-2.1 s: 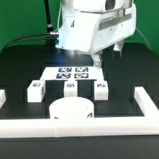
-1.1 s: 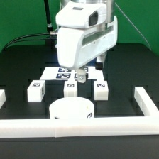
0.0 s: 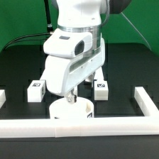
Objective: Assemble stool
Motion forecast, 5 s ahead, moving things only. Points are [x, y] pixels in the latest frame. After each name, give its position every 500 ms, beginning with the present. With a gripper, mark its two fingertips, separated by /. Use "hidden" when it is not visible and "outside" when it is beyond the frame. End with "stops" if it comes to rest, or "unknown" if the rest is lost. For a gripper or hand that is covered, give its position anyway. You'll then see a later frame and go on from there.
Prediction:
round white stool seat: [72, 111] [72, 111] [72, 111] [72, 110] [77, 110] [96, 110] [116, 110] [124, 109] [111, 110] stops
gripper: [72, 102]/[86, 90] [71, 107]/[84, 95] [73, 113]/[86, 100] [76, 109]/[83, 103] [76, 109]/[83, 103] [99, 109]/[104, 103] [120, 109]/[125, 102] [127, 109]/[133, 103] [111, 112]/[123, 100] [114, 106]/[128, 94] [113, 90]/[127, 79]

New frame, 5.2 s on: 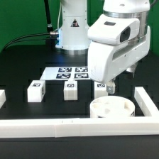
gripper: [113, 91]/[127, 80] [96, 85]/[119, 79] [97, 84]/[123, 80] [88, 81]/[114, 79] [88, 83]/[113, 81] [88, 84]/[113, 81] [88, 90]/[113, 87] [87, 94]/[113, 92] [89, 92]/[114, 90] [95, 93]/[108, 92] [96, 92]/[109, 91]

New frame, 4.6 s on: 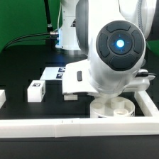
white stool leg: [102, 90] [103, 88] [107, 86] [109, 82] [111, 77] [114, 73] [115, 74] [122, 76] [124, 80] [125, 84] [126, 88]
gripper: [95, 93]/[108, 92] [96, 90]/[109, 89] [99, 87]/[113, 86] [100, 75]/[115, 74] [103, 67]/[118, 65] [106, 64]/[122, 63] [106, 66]/[122, 64] [114, 66]/[131, 64] [119, 73]/[136, 72] [123, 74]/[139, 72] [117, 76]/[133, 75]

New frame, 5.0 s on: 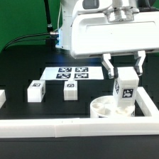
white stool leg: [126, 88] [126, 90] [127, 91] [129, 93] [130, 92] [127, 91] stops
gripper: [117, 76]/[133, 75] [122, 77]/[138, 75] [119, 80]/[134, 78] [120, 83]/[136, 81] [117, 82]/[143, 80] [112, 81]/[141, 79] [113, 73]/[143, 70] [115, 71]/[146, 67] [111, 73]/[143, 69] [117, 66]/[148, 66] [111, 69]/[142, 70]

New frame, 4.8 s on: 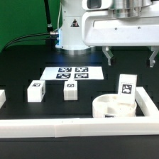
round white stool seat: [115, 108] [115, 108] [115, 108] [115, 108] [116, 107] [116, 107] [120, 105] [120, 102] [119, 99] [119, 100] [119, 100]
white stool leg: [127, 90] [127, 90] [127, 90] [128, 90] [129, 90] [130, 90] [135, 89] [135, 88] [132, 88] [125, 87] [123, 86]
gripper: [115, 65]/[145, 66] [112, 71]/[143, 71] [112, 78]/[143, 78] [115, 79]/[145, 80] [122, 80]/[137, 80] [127, 79]/[141, 80] [134, 77]/[144, 79] [133, 77]/[137, 79] [137, 76]/[136, 78] [137, 76]/[133, 78] [139, 62]/[138, 62]

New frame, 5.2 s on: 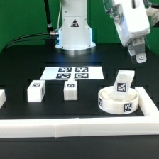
gripper: [136, 63]/[141, 62] [127, 64]/[147, 60] [126, 64]/[154, 59] [122, 63]/[152, 57] [123, 64]/[148, 58] [121, 64]/[140, 60] [120, 68]/[136, 63] [126, 68]/[140, 61] [119, 72]/[132, 63] [122, 74]/[125, 64] [123, 76]/[127, 65]

